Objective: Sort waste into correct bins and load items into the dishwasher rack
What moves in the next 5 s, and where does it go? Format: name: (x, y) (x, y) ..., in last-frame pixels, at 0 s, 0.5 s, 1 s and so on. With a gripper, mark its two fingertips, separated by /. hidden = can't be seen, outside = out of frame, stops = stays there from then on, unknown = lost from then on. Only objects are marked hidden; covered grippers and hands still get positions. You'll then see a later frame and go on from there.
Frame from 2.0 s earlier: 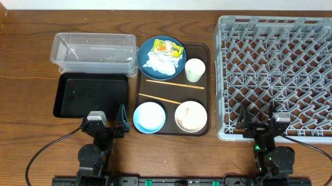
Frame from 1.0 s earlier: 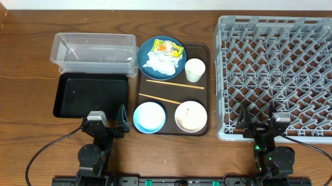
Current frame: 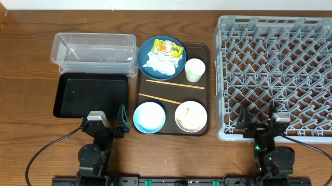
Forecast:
crumpled white napkin: (162, 61) (162, 61) (162, 61) (162, 61) (162, 61) (162, 61) (162, 61) (162, 61) (164, 62) (166, 60) (161, 53)
robot's left gripper: (99, 106)/(122, 105) (99, 106)/(122, 105) (99, 106)/(122, 105) (101, 97)/(126, 100) (115, 55)/(140, 60) (146, 36)/(168, 43) (149, 31)/(171, 30) (153, 48)/(172, 42) (155, 56)/(172, 48) (162, 58)/(163, 57) (162, 43)/(162, 43)
robot's right gripper: (243, 105)/(269, 106) (243, 105)/(269, 106) (246, 104)/(272, 105) (244, 103)/(273, 97) (244, 85)/(276, 78) (235, 71)/(263, 67) (230, 76)/(257, 73) (229, 80)/(256, 78) stops

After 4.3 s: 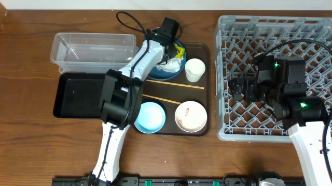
crumpled white napkin: (168, 63) (163, 56) (159, 49) (140, 42) (111, 44) (110, 52) stops
yellow snack wrapper: (171, 50) (168, 52) (165, 54) (163, 56) (163, 56) (163, 56) (163, 56) (163, 56) (165, 57) stops
robot's left gripper: (161, 56)/(166, 54) (162, 57)/(162, 57) (158, 32)/(158, 31) (122, 29)/(122, 28) (94, 38)/(104, 32) (98, 37)/(117, 29) (146, 38)/(167, 36) (155, 53)/(173, 49) (159, 58)/(169, 55) (162, 61)/(162, 61) (157, 38)/(166, 36)

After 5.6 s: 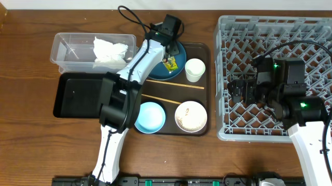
yellow snack wrapper: (167, 59) (167, 59) (169, 59) (170, 60) (158, 50) (135, 45) (115, 54) stops
robot's left gripper: (158, 53)/(172, 48) (158, 56)/(173, 51) (160, 56)/(170, 53) (163, 57)/(163, 57) (156, 34)/(156, 34) (104, 41)/(106, 38) (104, 46)/(114, 38) (161, 49)/(174, 51) (175, 56)/(188, 60) (180, 63)/(194, 65) (186, 67)/(191, 68)

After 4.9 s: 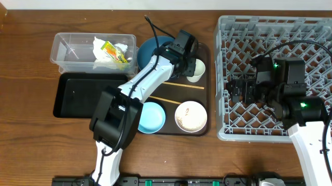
white cup: (195, 70) (195, 71) (190, 64) (189, 60) (192, 60) (193, 61) (193, 61) (220, 55) (236, 75) (244, 100) (242, 113)
robot's left gripper: (184, 67)/(192, 68) (186, 69)/(187, 69) (175, 62)/(176, 61) (181, 59)/(181, 59) (183, 59)/(184, 59) (187, 61)/(187, 61) (186, 61)/(186, 60) (182, 62)/(186, 60) (158, 59)/(165, 59) (146, 61)/(155, 61) (145, 62)/(154, 61)
robot's right gripper: (227, 85)/(252, 82) (227, 85)/(252, 82) (209, 77)/(227, 69) (203, 79)/(208, 64) (204, 74)/(205, 54) (195, 74)/(196, 57) (195, 70)/(196, 59) (224, 57)/(228, 54) (234, 79)/(247, 80) (239, 104)/(255, 104) (236, 113)/(251, 113)

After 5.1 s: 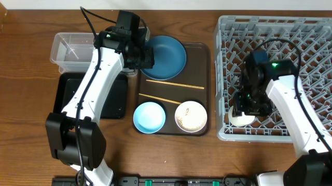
white cup: (242, 115) (241, 115) (239, 113) (236, 105) (236, 102) (236, 98) (229, 103) stops
robot's right gripper: (235, 115)/(249, 116) (233, 116)/(248, 117) (232, 116)/(245, 117) (230, 107)/(242, 108) (232, 102)/(244, 103) (230, 99)/(244, 101) (227, 94)/(252, 97) (208, 87)/(215, 87) (208, 102)/(217, 102) (216, 104)/(225, 103) (202, 97)/(213, 95)

